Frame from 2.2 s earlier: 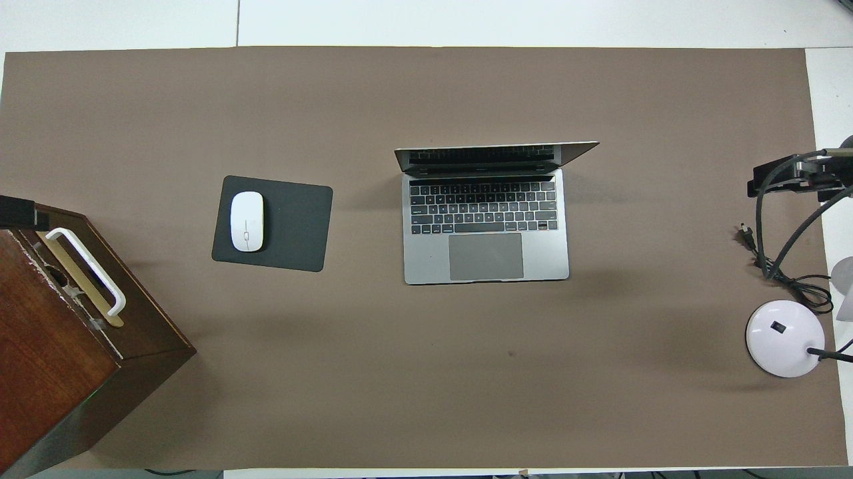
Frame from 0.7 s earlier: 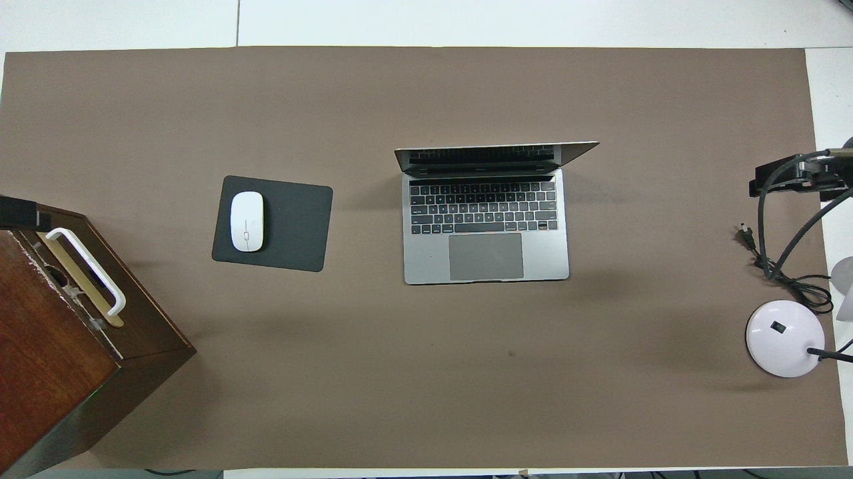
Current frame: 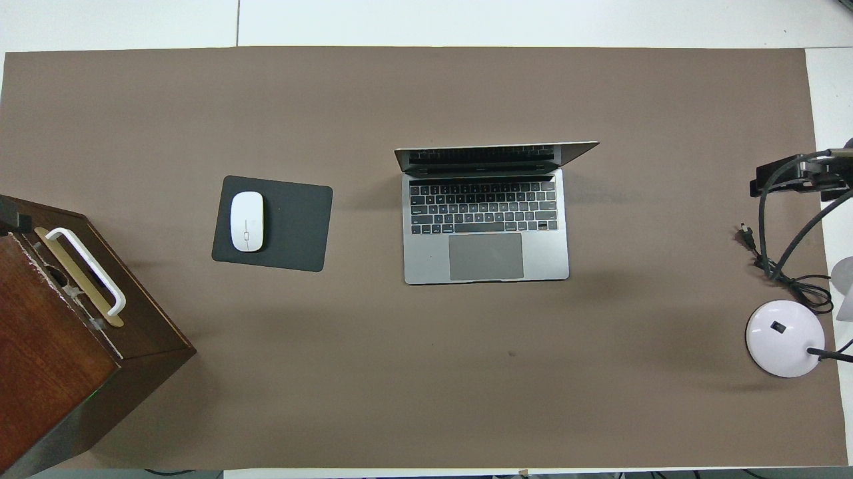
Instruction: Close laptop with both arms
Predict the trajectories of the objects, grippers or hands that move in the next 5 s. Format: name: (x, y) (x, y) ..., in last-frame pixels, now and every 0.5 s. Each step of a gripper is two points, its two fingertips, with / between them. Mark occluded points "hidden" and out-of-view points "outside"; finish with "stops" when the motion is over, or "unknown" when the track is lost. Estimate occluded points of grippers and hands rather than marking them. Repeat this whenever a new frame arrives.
robot's left gripper: (23, 223)/outside (6, 208)/(5, 208) (20, 174)/(19, 175) (96, 186)/(96, 186) (174, 224)/(173, 224) (244, 237)/(243, 237) (310, 248)/(309, 248) (356, 256)/(355, 256) (387, 264)/(386, 264) (408, 263)/(407, 262) (412, 262)/(411, 262)
robot's right gripper: (822, 193)/(755, 188) (822, 193)/(755, 188) (822, 193)/(755, 188) (822, 193)/(755, 188) (827, 171)/(760, 170) (824, 151)/(760, 151) (819, 133)/(757, 136) (764, 105)/(754, 106) (698, 87)/(698, 87) (614, 76)/(614, 76) (516, 94)/(515, 93)

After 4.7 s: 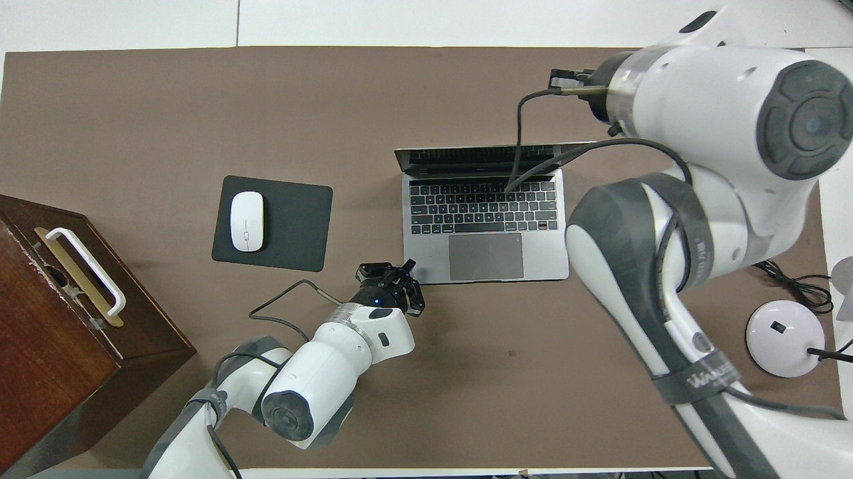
robot's right gripper: (567, 81)/(566, 81) (497, 100)/(497, 100) (491, 111)/(491, 111) (497, 123)/(497, 123) (497, 136)/(497, 137) (490, 159)/(490, 159) (487, 189)/(487, 189) (489, 221)/(488, 221) (490, 246)/(490, 246) (492, 253)/(491, 253) (490, 257)/(490, 257)

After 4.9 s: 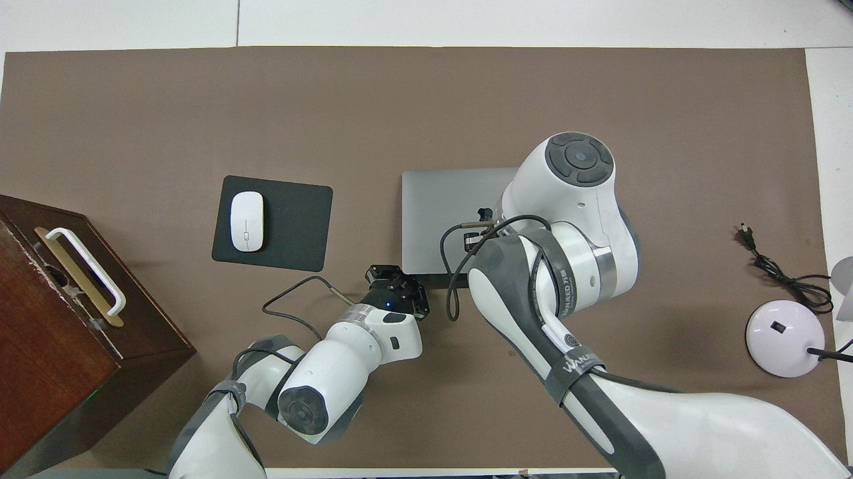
robot's left gripper: (417, 265)/(416, 265) (417, 266)/(416, 265) (417, 266)/(416, 265) (417, 265)/(416, 265) (415, 264)/(414, 264) (410, 261)/(410, 261) (405, 266)/(404, 266) (369, 291)/(368, 291) (271, 302)/(271, 302) (131, 275)/(131, 275) (18, 246)/(16, 246)
robot's right gripper: (491, 257)/(491, 257) (490, 257)/(490, 257) (523, 221)/(522, 220) (606, 188)/(605, 188) (690, 188)/(655, 189) (782, 188)/(711, 187) (827, 213)/(752, 209) (835, 219)/(760, 212) stops

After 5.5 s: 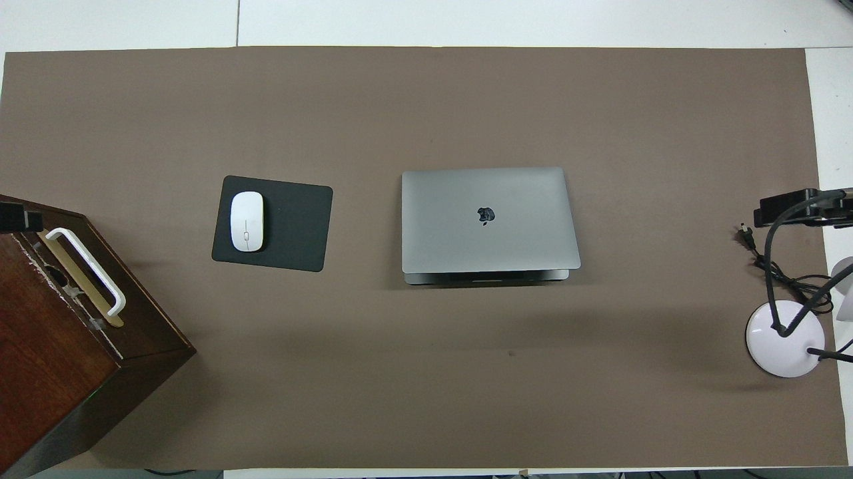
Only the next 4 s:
robot's left gripper: (31, 220)/outside (59, 207)/outside (69, 213)/outside (75, 213)/(4, 220) (69, 219)/outside (70, 238)/outside stops

